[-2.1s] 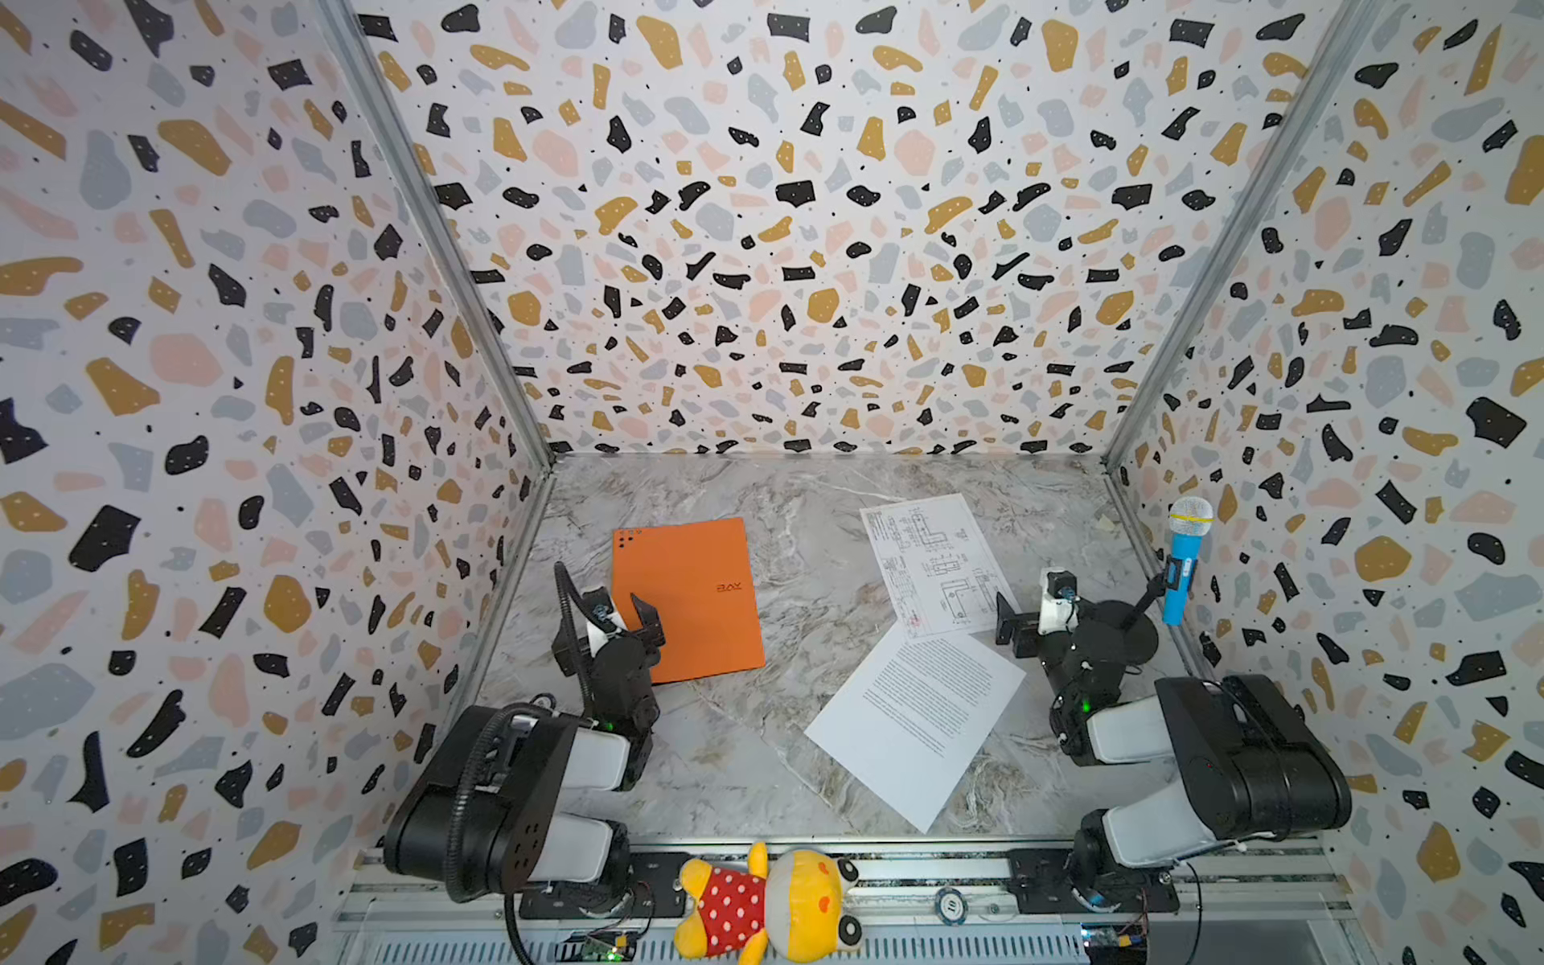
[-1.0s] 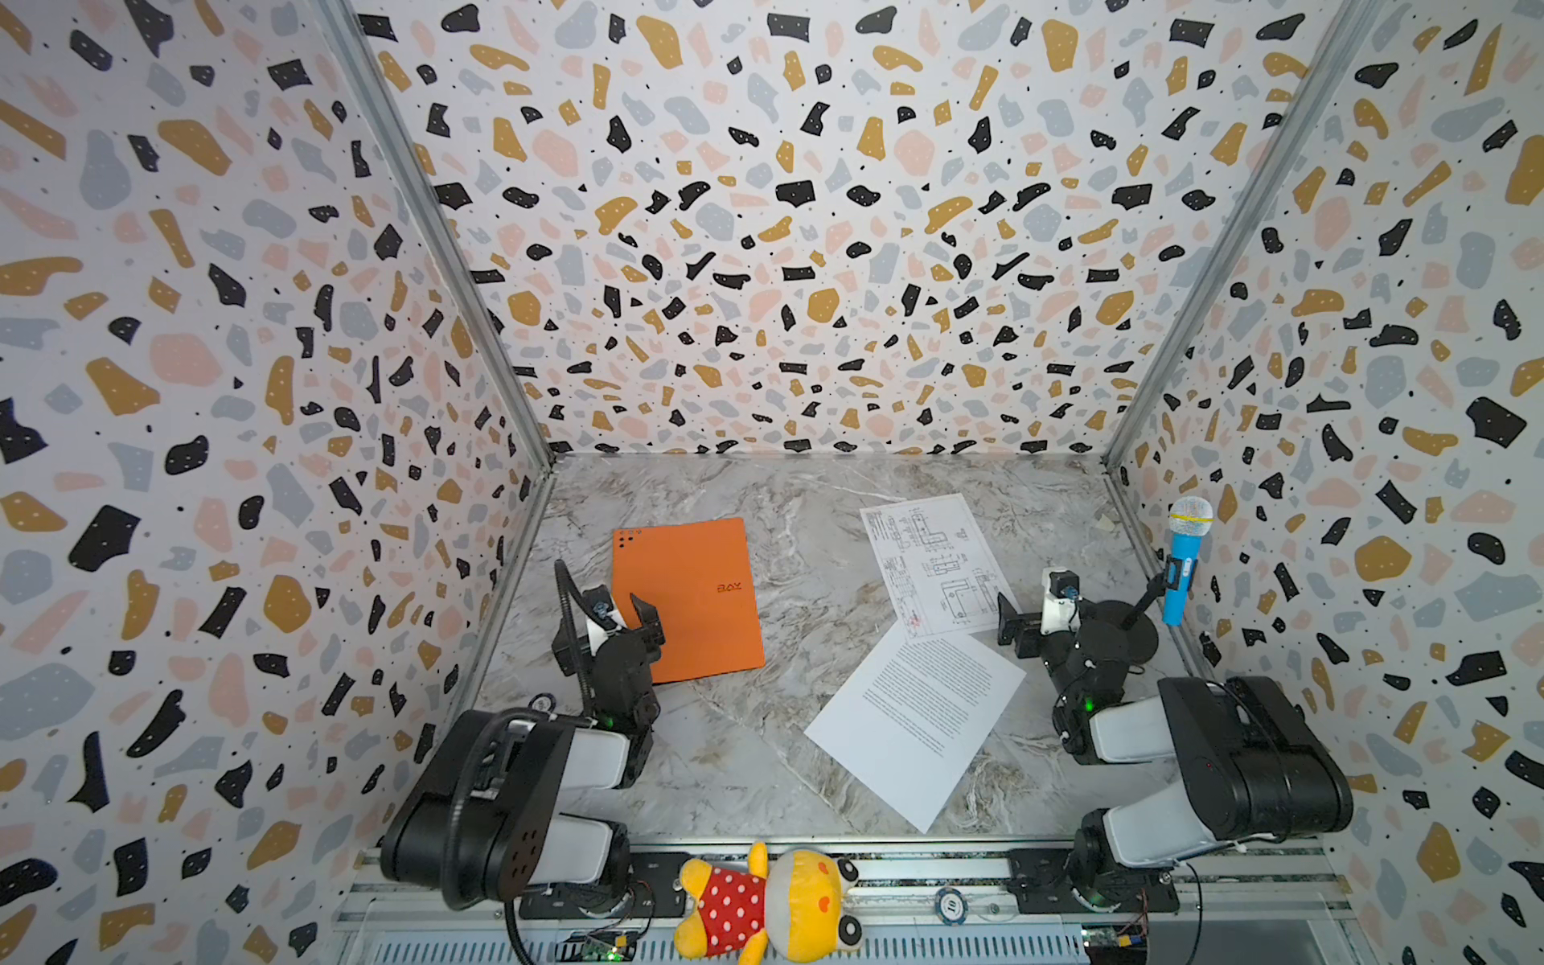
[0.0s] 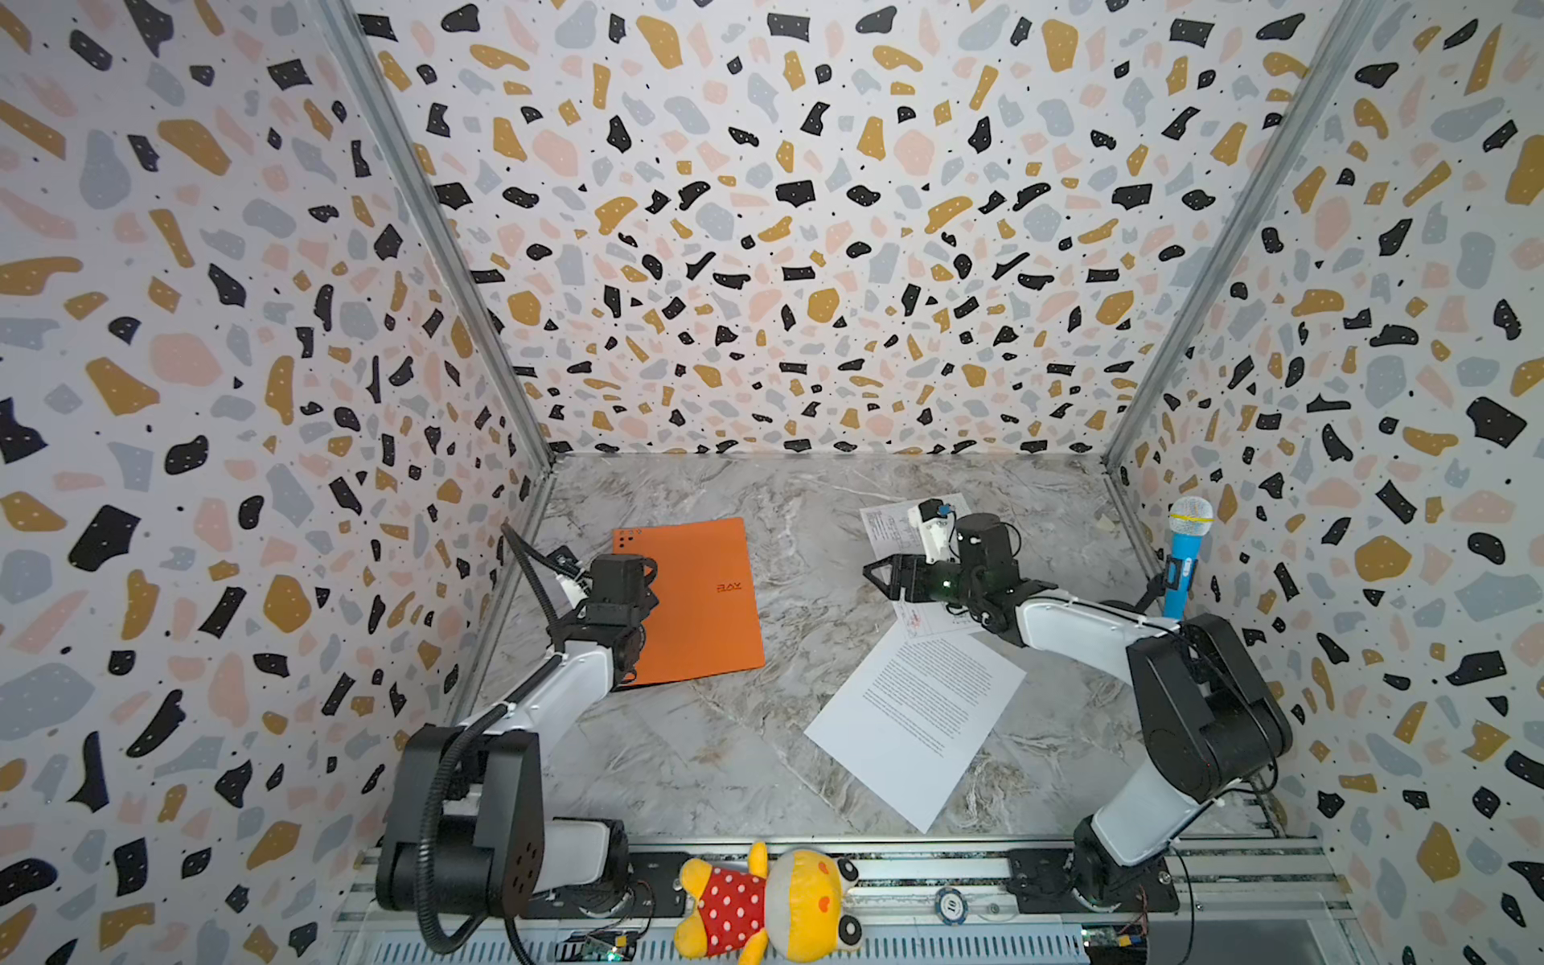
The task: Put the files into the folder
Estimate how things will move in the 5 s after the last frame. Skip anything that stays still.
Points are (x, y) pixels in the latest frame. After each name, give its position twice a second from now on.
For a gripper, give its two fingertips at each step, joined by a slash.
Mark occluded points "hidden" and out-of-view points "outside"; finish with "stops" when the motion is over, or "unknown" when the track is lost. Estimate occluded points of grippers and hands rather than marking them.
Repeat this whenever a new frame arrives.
orange folder with black interior: (688, 598) (688, 598) (692, 595) (715, 579) (737, 565) (752, 564) (767, 568) (781, 571) (792, 572) stops
robot's left gripper: (570, 619)/(621, 581) (595, 630)/(646, 599) (615, 632)/(662, 606) (652, 614)/(698, 596) (685, 604)/(728, 593) (681, 602)/(725, 589) (686, 602)/(729, 589) (713, 596)/(754, 587) (724, 590)/(765, 584) stops
robot's right gripper: (863, 570)/(890, 570) (846, 588)/(872, 594) (833, 592)/(858, 597) (831, 598)/(855, 603) (828, 583)/(851, 588) (812, 562)/(833, 565) (809, 581)/(825, 583) (831, 610)/(850, 615) (845, 602)/(867, 610) stops

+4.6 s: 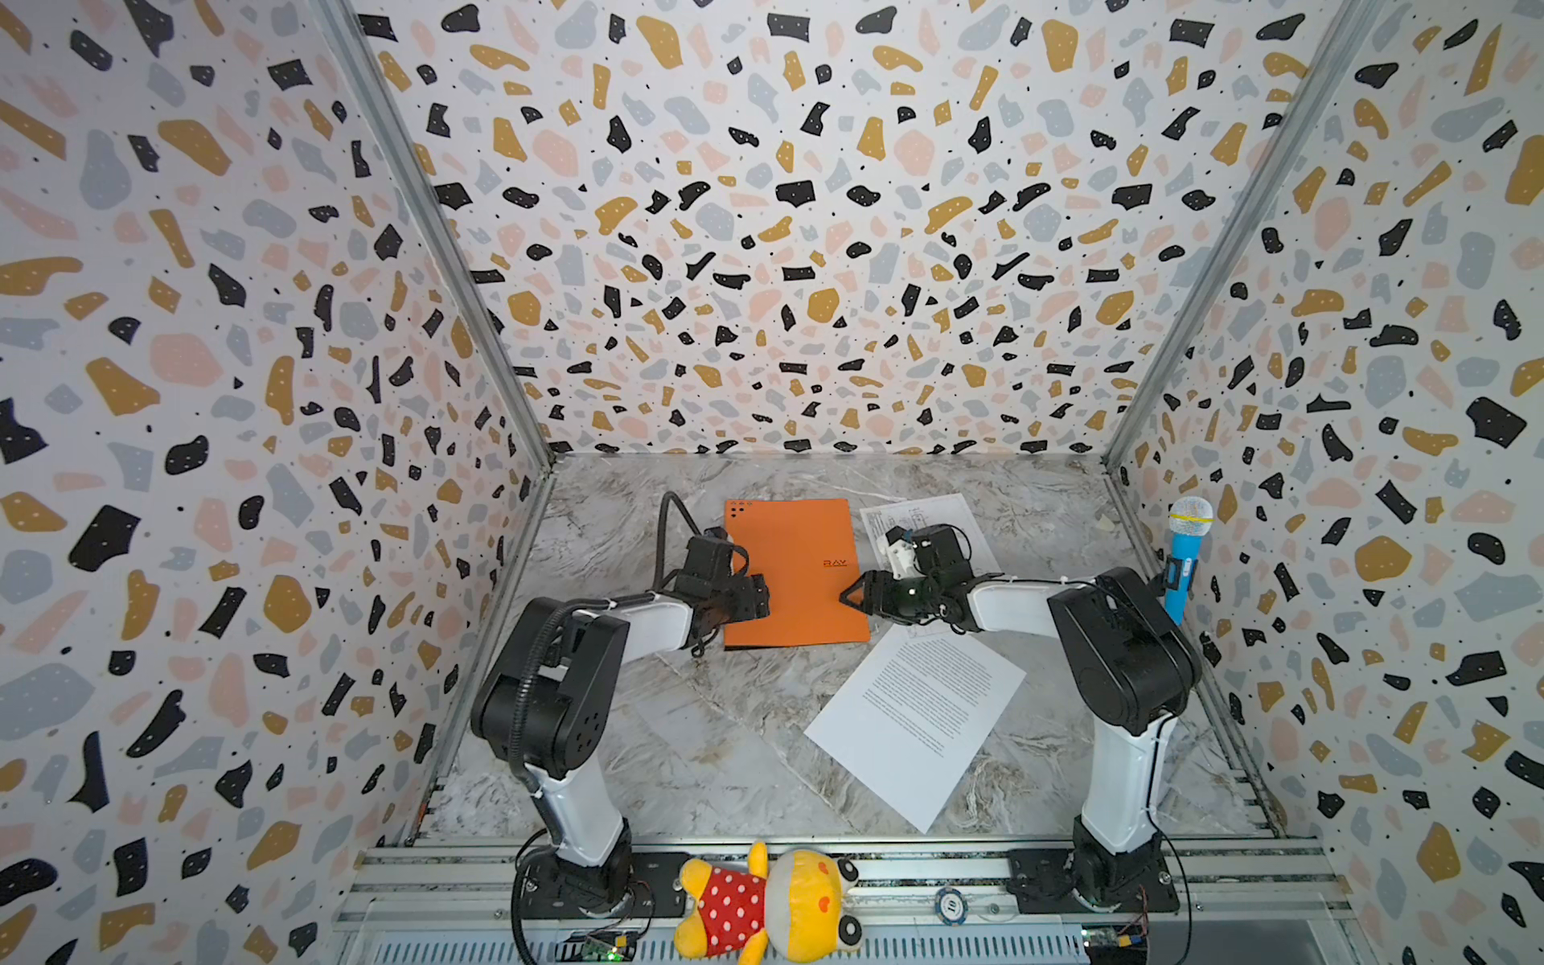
orange folder with black interior: (794, 572) (797, 570) (801, 566) (811, 559) (814, 554) (806, 552) (793, 552) (767, 561) (741, 570) stops
robot's left gripper: (727, 596)/(767, 590) (730, 597)/(770, 591) (732, 595)/(772, 588) (755, 583)/(793, 578) (746, 568)/(789, 561) (704, 554)/(752, 542) (642, 560)/(696, 538) (607, 547)/(665, 517) (617, 521)/(676, 493) (688, 541)/(703, 535) (715, 533)/(720, 530)
robot's right gripper: (840, 597)/(863, 605) (841, 597)/(863, 605) (843, 584)/(863, 592) (837, 571)/(851, 579) (819, 566)/(836, 574) (792, 527)/(810, 534) (731, 530)/(750, 535) (677, 535)/(699, 541) (679, 539)/(704, 545) (774, 563)/(787, 568) (772, 587)/(784, 590)

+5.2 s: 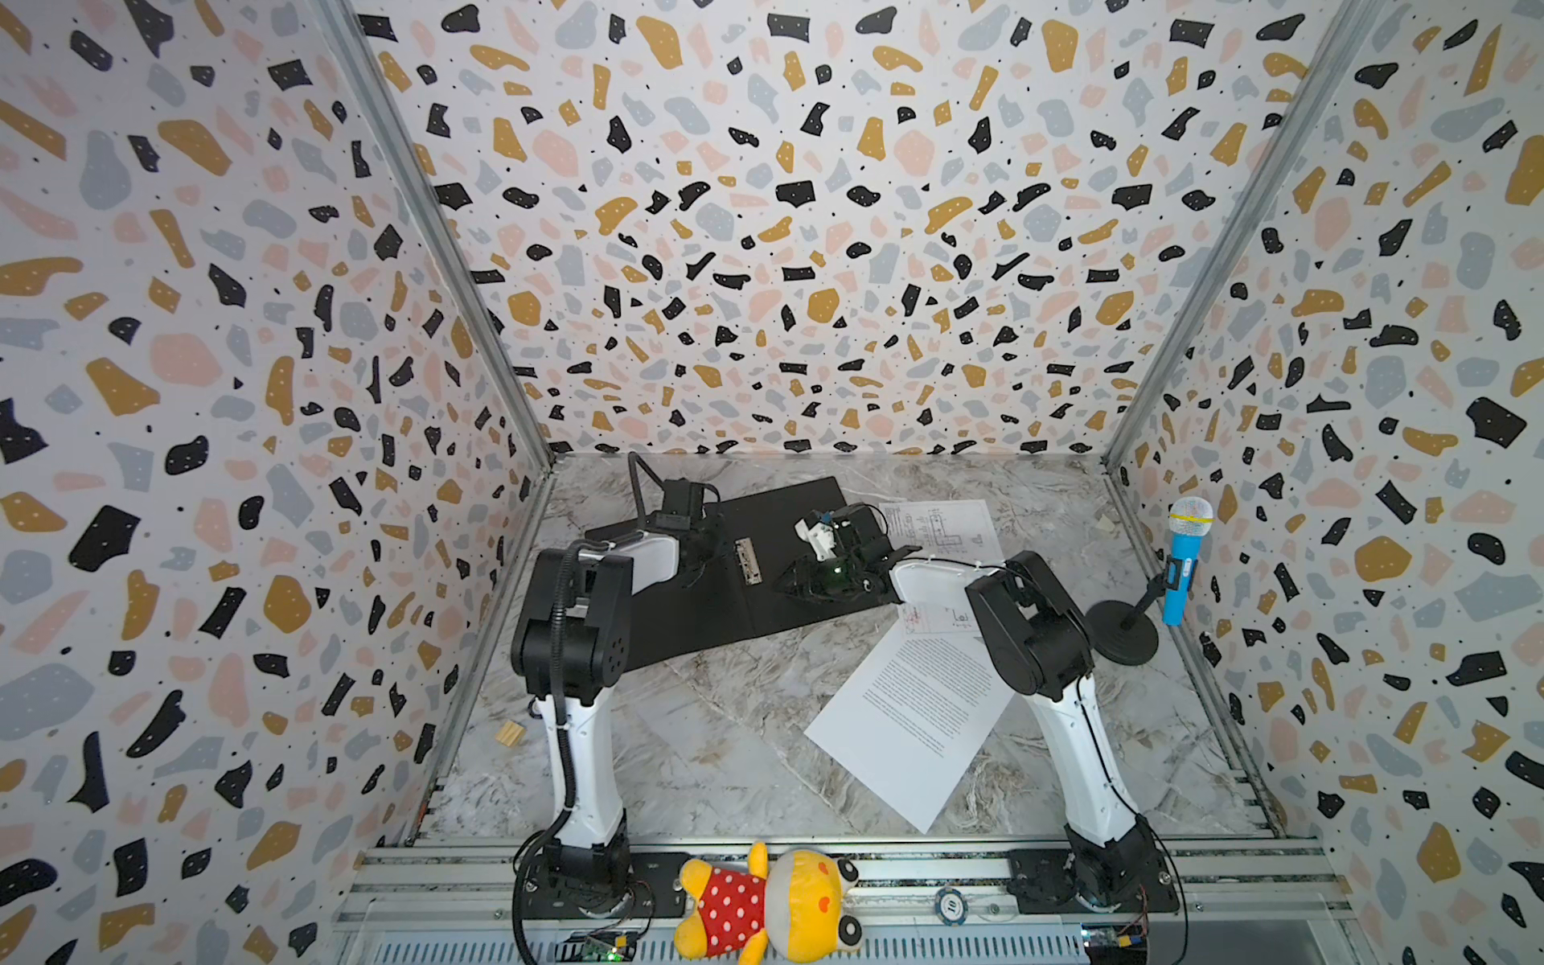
robot's left gripper: (721, 538)/(727, 535) (738, 534)/(743, 532) (736, 537)/(741, 535) (737, 539)/(741, 537) (748, 539)/(748, 539) (756, 541)/(756, 541) stops

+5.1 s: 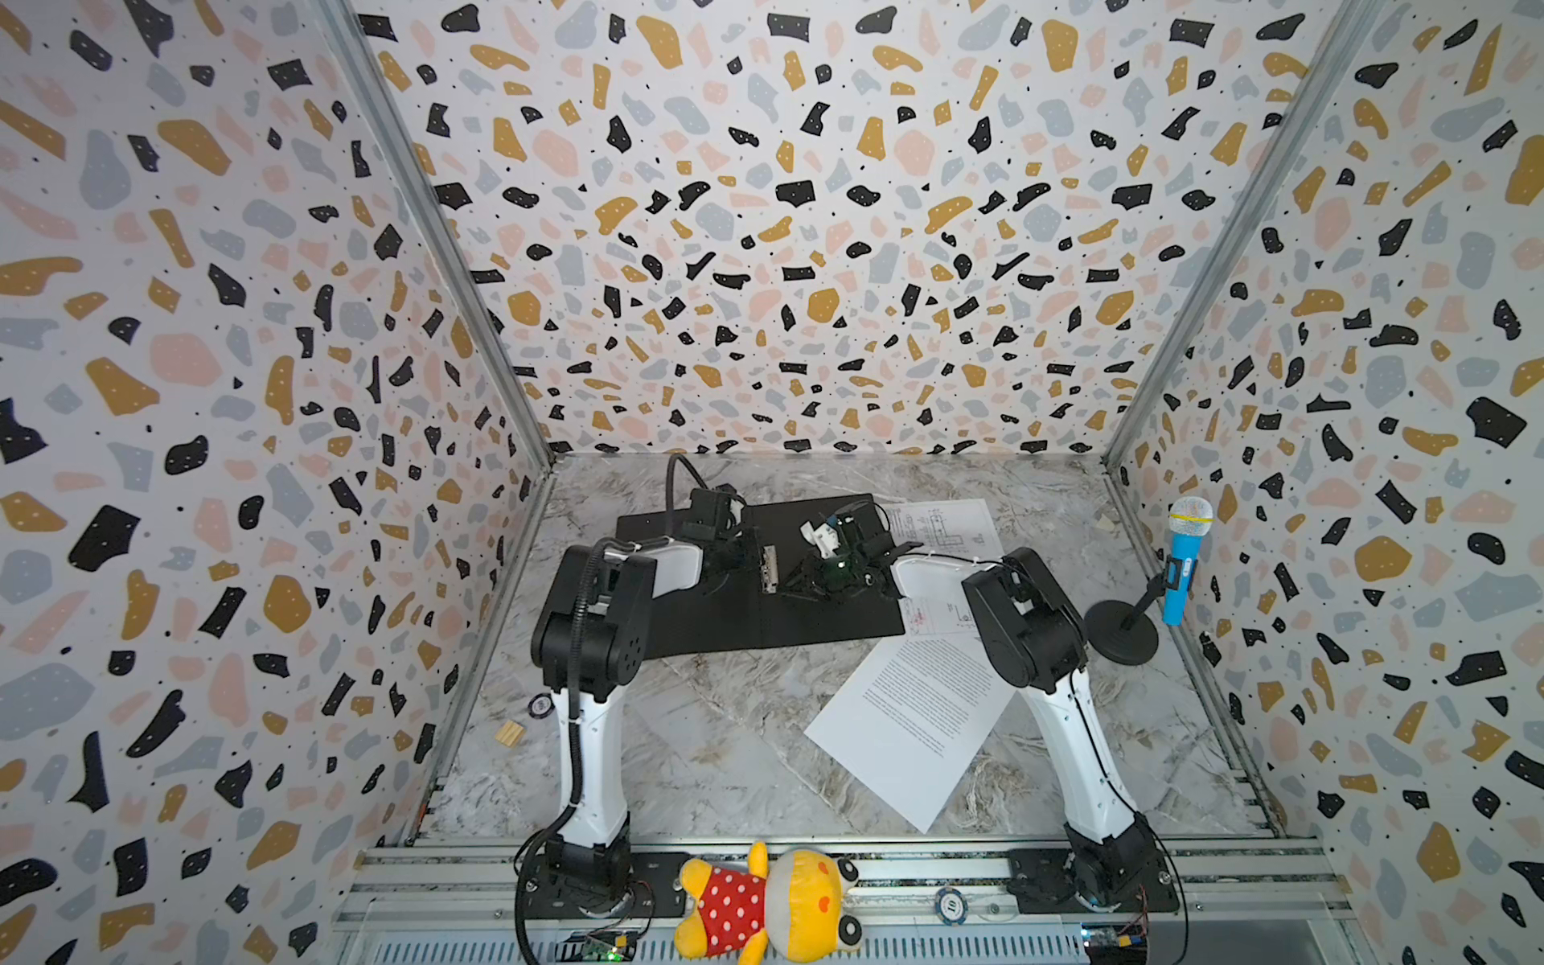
robot's right gripper: (777, 588)/(782, 590) (771, 585)/(775, 588) (767, 586)/(772, 589) (767, 588)/(770, 591) (769, 589)/(769, 589) (772, 589)/(772, 590) (775, 589)/(776, 589) (780, 587)/(780, 587) (778, 587)/(779, 588) (779, 577)/(794, 588) (813, 574)/(832, 586)

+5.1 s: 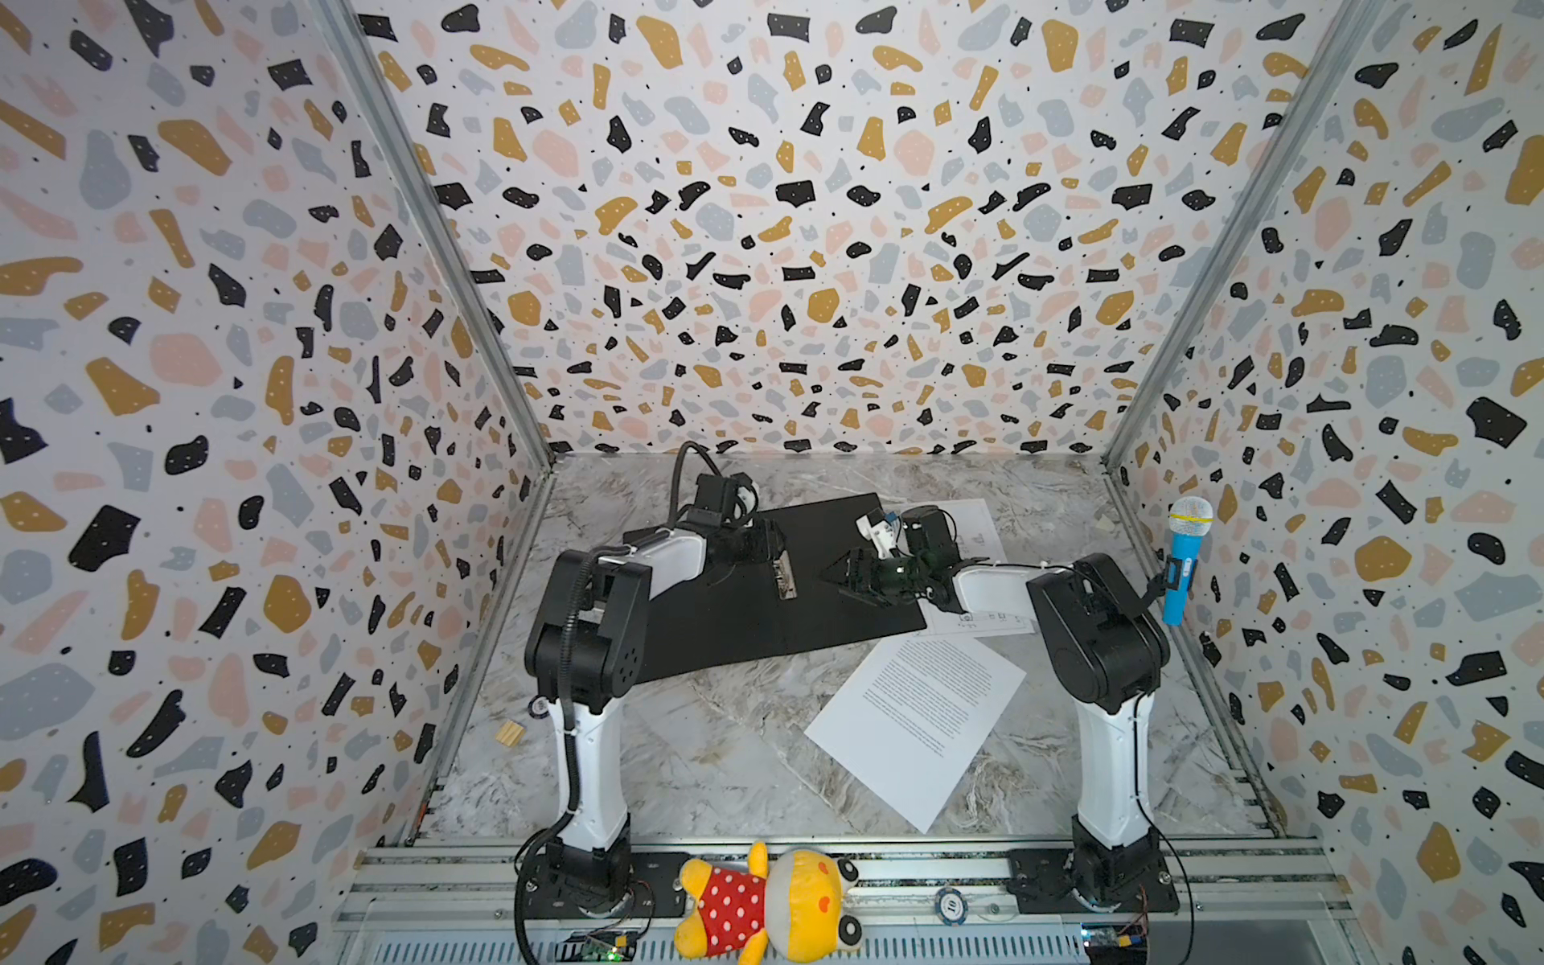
robot's left gripper: (763, 543)/(787, 540) (764, 569)/(795, 558) (785, 572)/(814, 554) (790, 531)/(818, 512) (773, 540)/(804, 519) (764, 577)/(798, 552) (787, 561)/(814, 533) (787, 531)/(814, 502) (778, 536)/(808, 509) (797, 525)/(836, 510) (816, 614)/(863, 614)
robot's right gripper: (819, 577)/(839, 589) (824, 587)/(845, 598) (824, 587)/(845, 597) (826, 590)/(846, 600) (830, 591)/(851, 601) (830, 591)/(851, 601) (830, 591)/(851, 601) (830, 592)/(851, 601) (830, 592)/(851, 601) (864, 589)/(890, 600) (951, 620)/(993, 644)

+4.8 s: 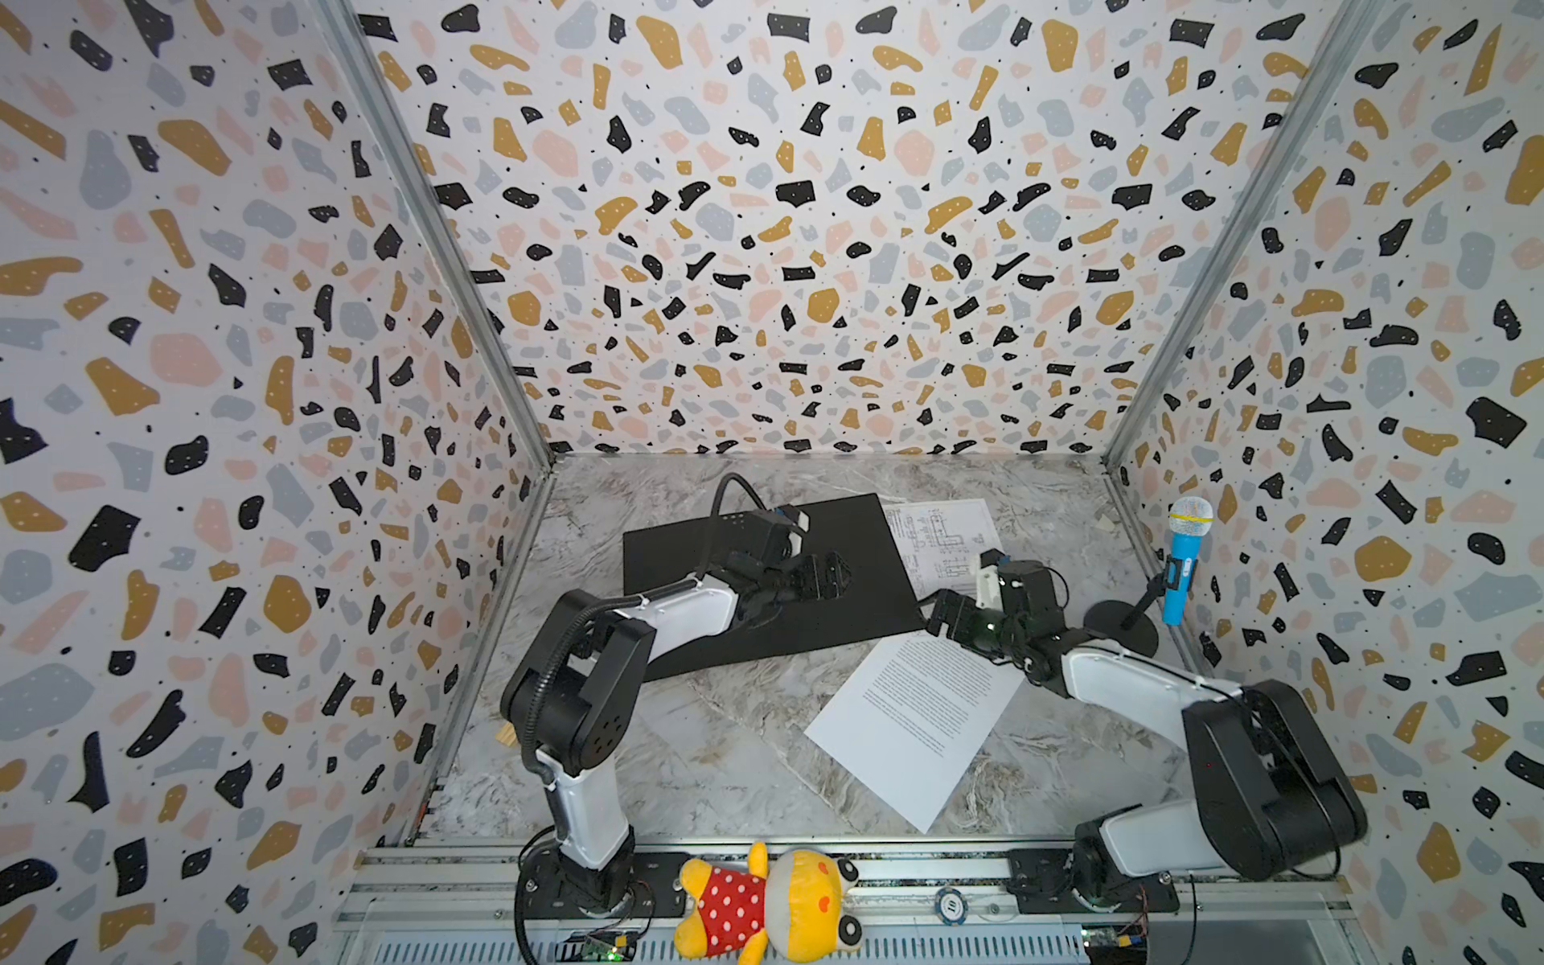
robot's left gripper: (809, 582)/(854, 575) (825, 636)/(875, 643) (840, 660)/(890, 675) (854, 667)/(903, 685) (854, 666)/(904, 683) (839, 669)/(890, 685) (846, 672)/(895, 690) (872, 681)/(918, 695) (885, 685)/(927, 695) stops
robot's right gripper: (914, 606)/(950, 624) (970, 648)/(1014, 678) (976, 665)/(1017, 698) (965, 663)/(1001, 696) (969, 669)/(1004, 703) (964, 681)/(997, 714) (953, 678)/(982, 710) (950, 675)/(974, 708) (948, 675)/(968, 704) (952, 682)/(967, 704) (955, 686)/(969, 705)

